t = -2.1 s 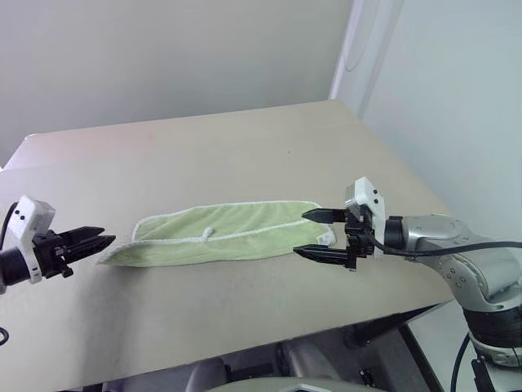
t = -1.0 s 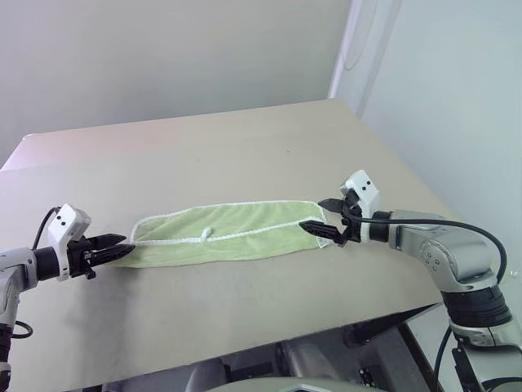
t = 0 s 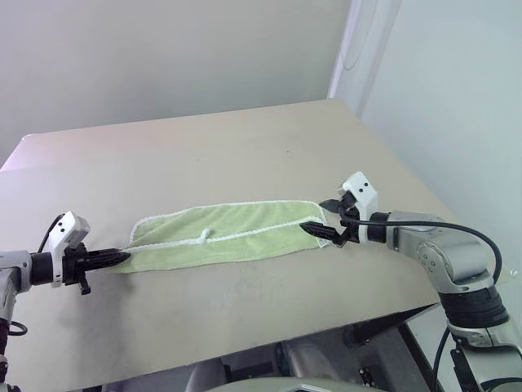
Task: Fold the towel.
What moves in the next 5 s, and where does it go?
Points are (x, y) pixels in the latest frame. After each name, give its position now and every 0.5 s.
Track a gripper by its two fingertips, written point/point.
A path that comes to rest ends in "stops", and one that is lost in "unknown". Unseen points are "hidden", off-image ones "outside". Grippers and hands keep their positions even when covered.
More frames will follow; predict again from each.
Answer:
light green towel: (222, 235) (220, 236) (220, 236) (222, 235) (228, 213) (237, 187) (242, 201) (247, 215) (248, 242) (252, 248) (257, 252)
left gripper: (130, 255)/(122, 251) (127, 257)/(119, 254) (128, 258)/(120, 255) (135, 247)/(127, 244) (145, 213)/(138, 210) (151, 176)/(144, 174) (149, 196)/(142, 193) (147, 216)/(140, 212) (146, 242)/(139, 237) (165, 228)/(159, 222) (185, 213)/(180, 208)
right gripper: (299, 225)/(318, 204) (300, 229)/(321, 213) (297, 234)/(315, 216) (303, 227)/(314, 217) (320, 183)/(330, 178) (341, 141)/(353, 137) (342, 168)/(354, 163) (343, 195)/(354, 188) (351, 234)/(364, 230) (354, 242)/(366, 239) (351, 261)/(361, 257)

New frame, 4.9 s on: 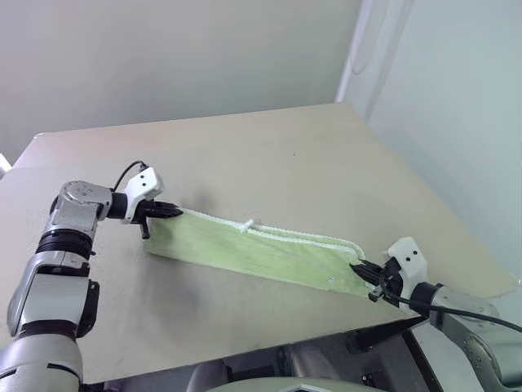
light green towel: (257, 252) (259, 249) (261, 250) (261, 250) (261, 250) (261, 250) (261, 250) (277, 247) (303, 243) (303, 246) (283, 245)
left gripper: (184, 212)/(179, 207) (188, 216)/(184, 211) (191, 223)/(180, 202) (192, 209)/(177, 187) (209, 237)/(201, 211) (219, 253)/(217, 223) (226, 260)/(225, 228) (226, 255)/(224, 224) (223, 245)/(220, 216) (227, 243)/(222, 213) (226, 241)/(221, 212)
right gripper: (349, 264)/(360, 260) (356, 247)/(367, 244) (345, 256)/(368, 244) (365, 241)/(387, 241) (353, 267)/(359, 281) (356, 272)/(366, 292) (359, 258)/(372, 286) (378, 248)/(391, 270) (409, 239)/(418, 247) (391, 229)/(399, 234) (329, 229)/(338, 231)

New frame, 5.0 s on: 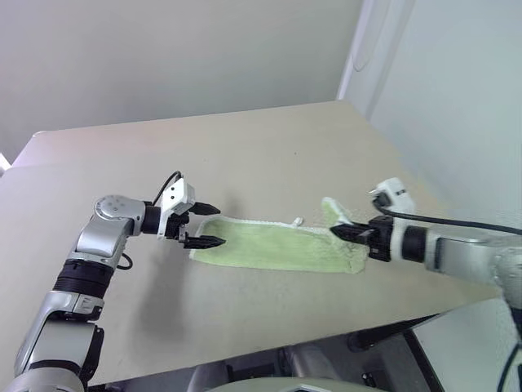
light green towel: (283, 245) (274, 245) (274, 245) (274, 245) (275, 245) (276, 245) (277, 244) (259, 242) (226, 237) (245, 240) (254, 243)
left gripper: (226, 241)/(221, 212) (224, 234)/(216, 208) (217, 224)/(206, 204) (199, 223)/(183, 210) (191, 235)/(177, 227) (204, 238)/(194, 232) (216, 241)/(211, 238) (193, 234)/(188, 231) (162, 216)/(157, 213) (237, 211)/(232, 207) (275, 238)/(272, 234)
right gripper: (329, 229)/(338, 231) (286, 252)/(300, 244) (297, 212)/(319, 203) (290, 228)/(314, 213) (283, 239)/(307, 220) (286, 232)/(311, 214) (289, 225)/(314, 207) (286, 227)/(309, 207) (284, 253)/(299, 221) (293, 254)/(310, 223) (305, 253)/(328, 226)

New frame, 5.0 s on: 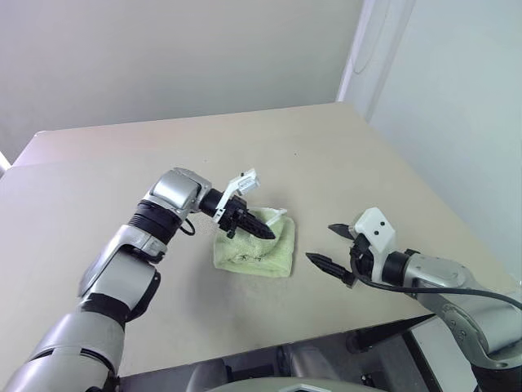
light green towel: (254, 243) (254, 244) (253, 246) (254, 248) (256, 250) (256, 249) (255, 247) (254, 246) (255, 245) (278, 210) (317, 179)
left gripper: (275, 238)/(272, 234) (280, 243)/(278, 227) (270, 244)/(267, 222) (252, 254)/(249, 227) (239, 261)/(237, 231) (230, 256)/(227, 227) (220, 251)/(217, 223) (224, 247)/(219, 219) (225, 243)/(219, 216) (226, 240)/(219, 213) (230, 237)/(222, 211)
right gripper: (305, 253)/(328, 226) (309, 250)/(331, 223) (294, 248)/(316, 222) (271, 254)/(291, 229) (259, 259)/(276, 234) (259, 269)/(267, 237) (259, 279)/(259, 241) (255, 280)/(254, 242) (257, 271)/(256, 245) (282, 220)/(283, 213) (318, 184)/(323, 179)

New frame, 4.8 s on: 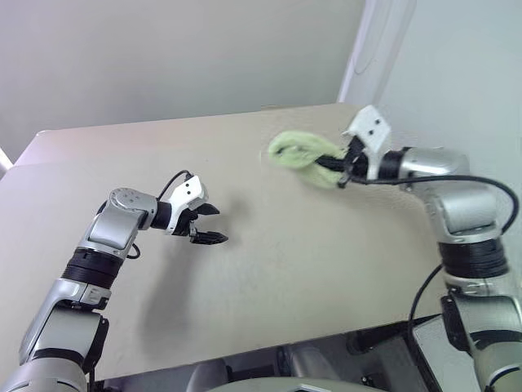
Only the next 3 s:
light green towel: (310, 158) (328, 209) (332, 220) stops
left gripper: (228, 238)/(220, 212) (232, 234)/(224, 208) (232, 234)/(223, 209) (231, 233)/(223, 208) (232, 225)/(221, 201) (228, 219)/(215, 198) (221, 219)/(207, 199)
right gripper: (313, 161)/(318, 157) (325, 219)/(330, 213) (324, 209)/(340, 194) (315, 202)/(338, 187) (310, 213)/(334, 201) (321, 217)/(340, 197) (329, 247)/(343, 219)

